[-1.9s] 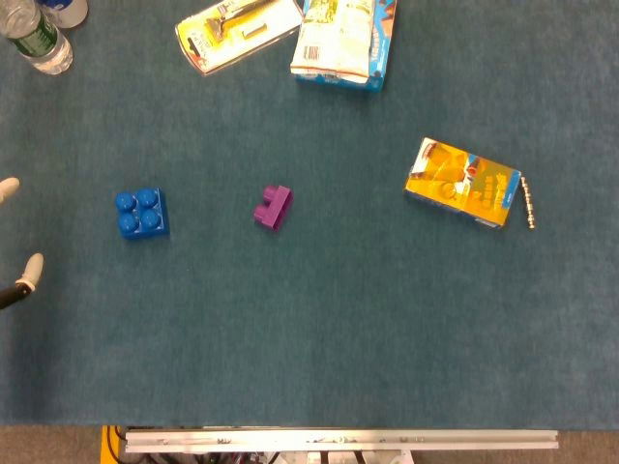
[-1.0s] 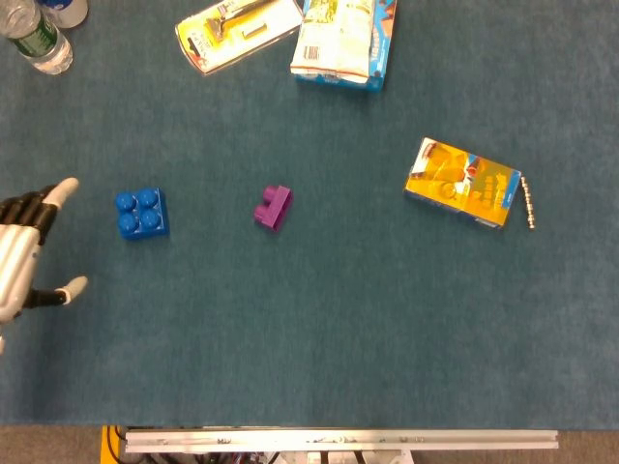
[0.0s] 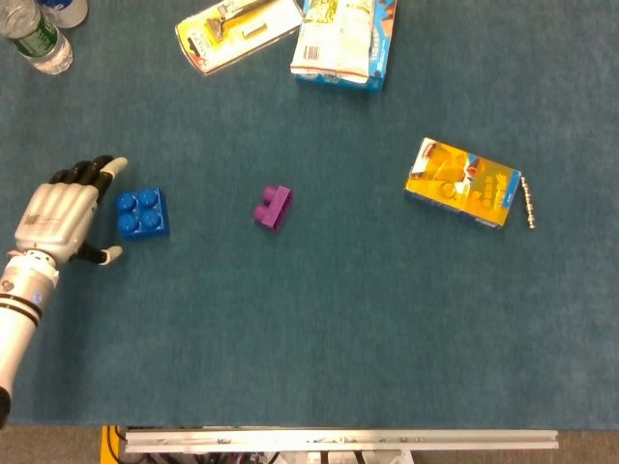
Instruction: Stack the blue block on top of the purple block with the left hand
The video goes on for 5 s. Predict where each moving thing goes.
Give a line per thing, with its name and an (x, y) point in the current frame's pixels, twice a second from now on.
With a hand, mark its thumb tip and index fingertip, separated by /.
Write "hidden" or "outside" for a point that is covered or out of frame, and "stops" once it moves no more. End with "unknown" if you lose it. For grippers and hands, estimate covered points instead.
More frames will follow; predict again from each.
blue four-stud block: (142, 214) (142, 214) (162, 190) (188, 153) (196, 141) stops
left robot hand: (120, 250)/(125, 161) (134, 241)/(140, 181) (156, 216)/(157, 165) (183, 179)/(184, 128) (190, 171)/(196, 113) (194, 198)/(209, 117) (205, 237)/(232, 180) (228, 234)/(259, 178) (243, 229)/(274, 175) (251, 228)/(276, 183) (257, 232)/(277, 191)

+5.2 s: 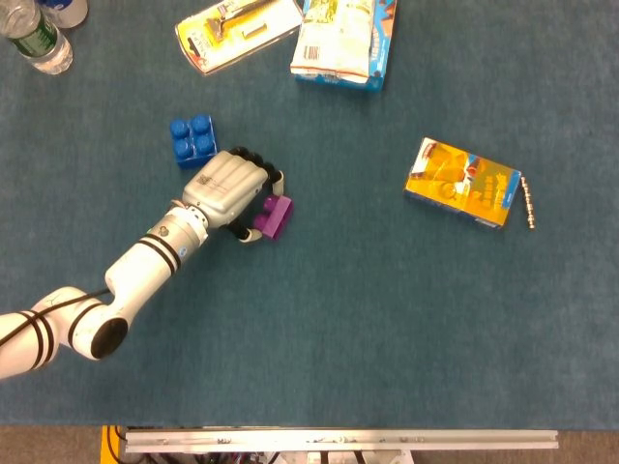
purple two-stud block: (274, 217) (265, 209) (257, 218) (252, 212) hidden hidden hidden hidden (238, 205) stops
left robot hand: (259, 234)/(279, 193) (251, 226)/(272, 185) (241, 232)/(272, 189) (236, 230)/(270, 187) (231, 228)/(266, 185) (228, 231)/(265, 189) (227, 236)/(267, 192) (221, 243)/(265, 181) (207, 226)/(249, 158) (176, 184)/(198, 106) (179, 175)/(192, 93)

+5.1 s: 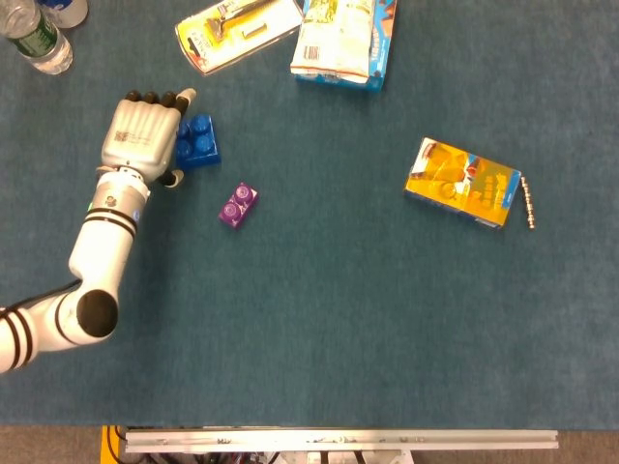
blue four-stud block: (194, 141) (194, 140) (200, 142) (202, 151) (205, 168) (214, 201) (222, 198) (231, 199) (237, 201) (244, 206) (248, 207)
left robot hand: (181, 174)/(192, 92) (180, 167)/(183, 97) (185, 168)/(186, 112) (185, 176)/(191, 123) (183, 191)/(199, 140) (187, 219)/(214, 172) (194, 212)/(223, 169) (202, 212)/(234, 170) (208, 215)/(241, 172) (216, 219)/(249, 177) (220, 220)/(253, 178)

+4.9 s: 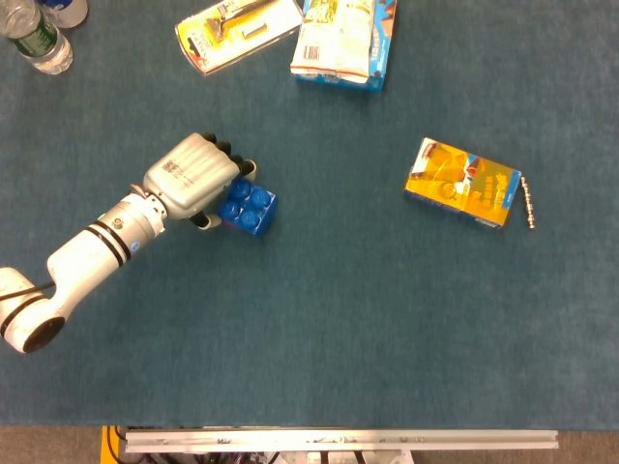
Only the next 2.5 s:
blue four-stud block: (248, 207) (249, 210) (246, 210) (267, 219) stops
left robot hand: (220, 219)/(252, 178) (221, 222)/(253, 181) (219, 222)/(250, 181) (197, 211)/(235, 144) (130, 180)/(138, 101) (43, 183)/(18, 104)

